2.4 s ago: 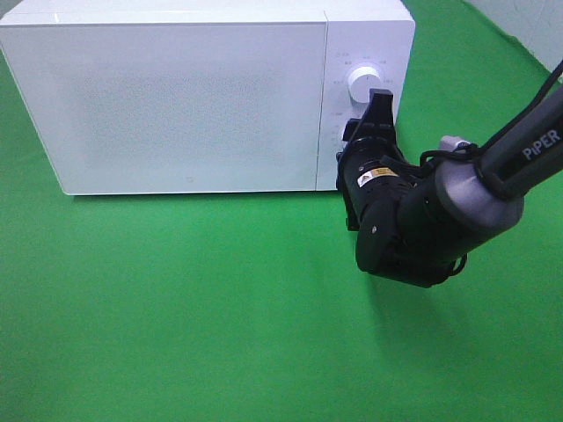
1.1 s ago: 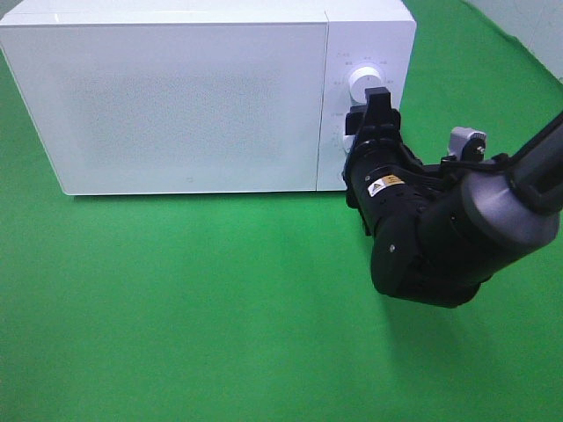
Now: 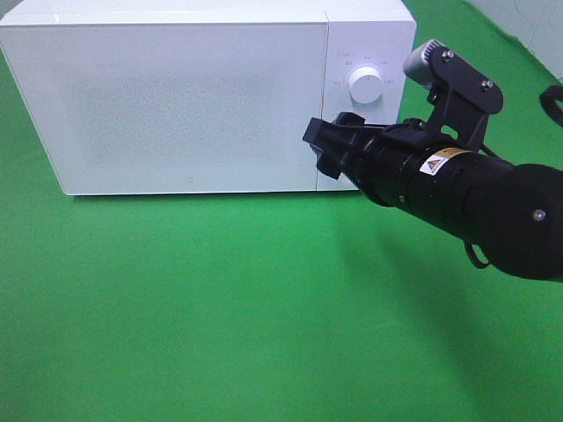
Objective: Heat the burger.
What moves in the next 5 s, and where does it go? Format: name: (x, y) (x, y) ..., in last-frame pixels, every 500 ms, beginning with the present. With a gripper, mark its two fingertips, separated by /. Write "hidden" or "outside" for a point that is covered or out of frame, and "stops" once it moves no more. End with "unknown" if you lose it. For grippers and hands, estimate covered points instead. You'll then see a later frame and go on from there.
black robot gripper: (346, 120)/(327, 161) outside outside outside outside outside outside outside outside outside (519, 70)/(508, 120)

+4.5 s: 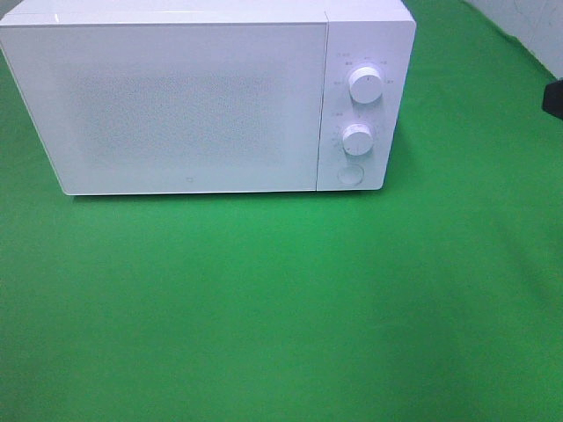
black robot gripper: outside (519, 70)/(508, 120) (475, 94)/(470, 141) (409, 133)/(408, 178) (355, 180)/(355, 220) (373, 175)/(362, 213) (375, 187)/(376, 204) (369, 184)/(370, 197) (364, 180)/(364, 190) (358, 177)/(358, 185) (352, 175)/(352, 183)

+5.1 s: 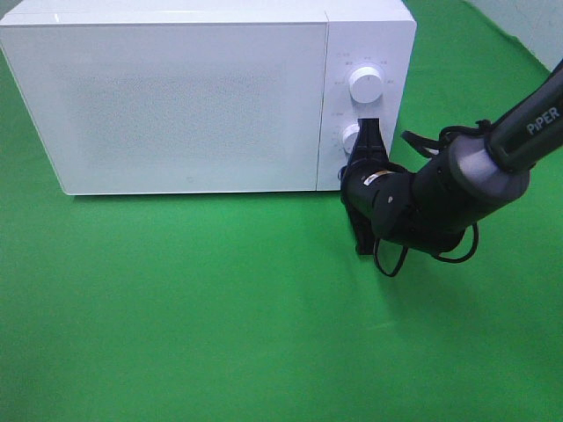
white microwave door: (174, 108) (174, 108) (174, 108) (167, 123) (142, 162) (89, 196) (70, 207) stops
black robot gripper: (351, 174)/(351, 182) (350, 171)/(350, 178) (350, 170)/(350, 178) (350, 171)/(350, 178) (349, 170)/(349, 178) (349, 168)/(349, 176) (341, 166)/(343, 174) (323, 179)/(325, 186) (348, 193)/(349, 202) (373, 207)/(372, 217) (392, 189)/(385, 222)

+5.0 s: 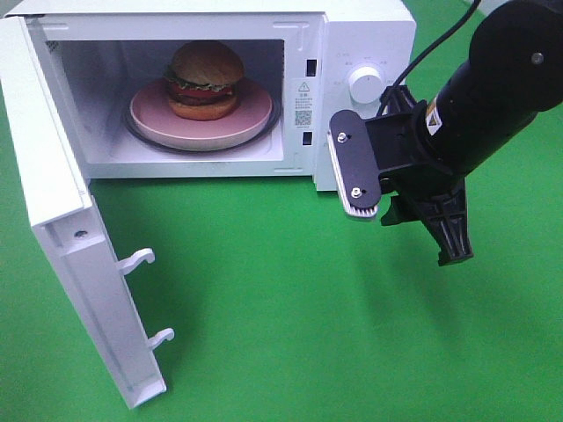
pink plate: (201, 113) (201, 113) (201, 113) (201, 113) (201, 113) (201, 113) (201, 113) (204, 117) (204, 124) (203, 131) (202, 135)
burger: (204, 81) (204, 81) (204, 81) (204, 81) (204, 81) (204, 81) (204, 81) (207, 85) (205, 90) (204, 96) (201, 97)
black robot gripper: (392, 189)/(385, 222) (361, 158)/(356, 197) (314, 143)/(311, 182) (268, 127)/(267, 167) (247, 122)/(246, 162) (227, 118)/(226, 156) (223, 129)/(223, 148) (223, 139)/(223, 148) (232, 146)/(232, 155) (240, 153)/(240, 162) (248, 157)/(248, 167)

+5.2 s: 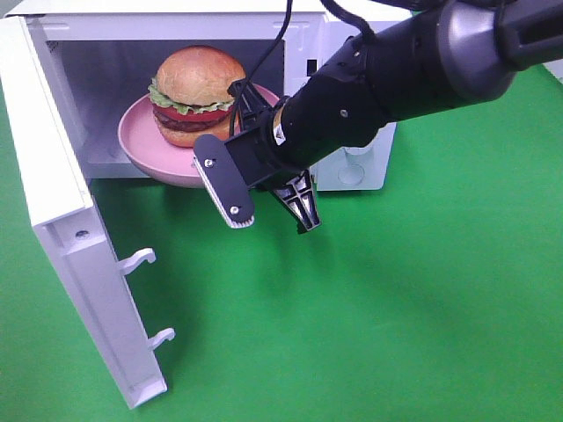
pink plate: (201, 135) (232, 160) (271, 166) (322, 176) (404, 175) (484, 172) (550, 171) (561, 178) (561, 185) hidden hidden
burger: (199, 97) (227, 116) (270, 117) (319, 122) (395, 117) (477, 117) (548, 120) (561, 125) hidden hidden hidden
black robot gripper: (252, 158)/(252, 168) (289, 183)/(289, 193) (338, 189)/(338, 200) (396, 201)/(396, 213) (482, 209)/(482, 223) (531, 210)/(531, 224) (561, 211)/(561, 224) outside outside outside (561, 265)/(561, 276)

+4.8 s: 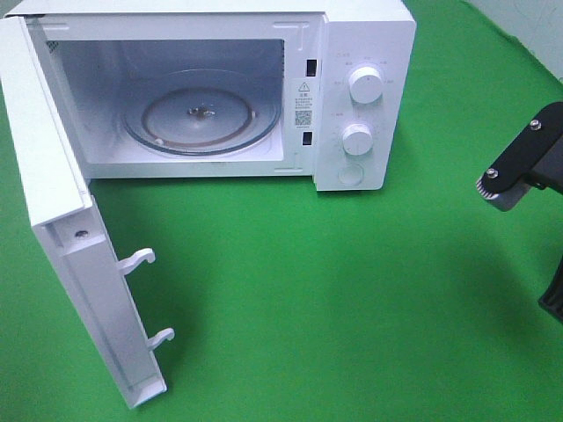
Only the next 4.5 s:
black robot gripper: (561, 259)/(561, 271) (561, 273)/(561, 284) (558, 285)/(556, 296) (551, 297)/(547, 309) (543, 310)/(538, 321) (541, 317)/(535, 329) (546, 310)/(526, 339) outside outside outside

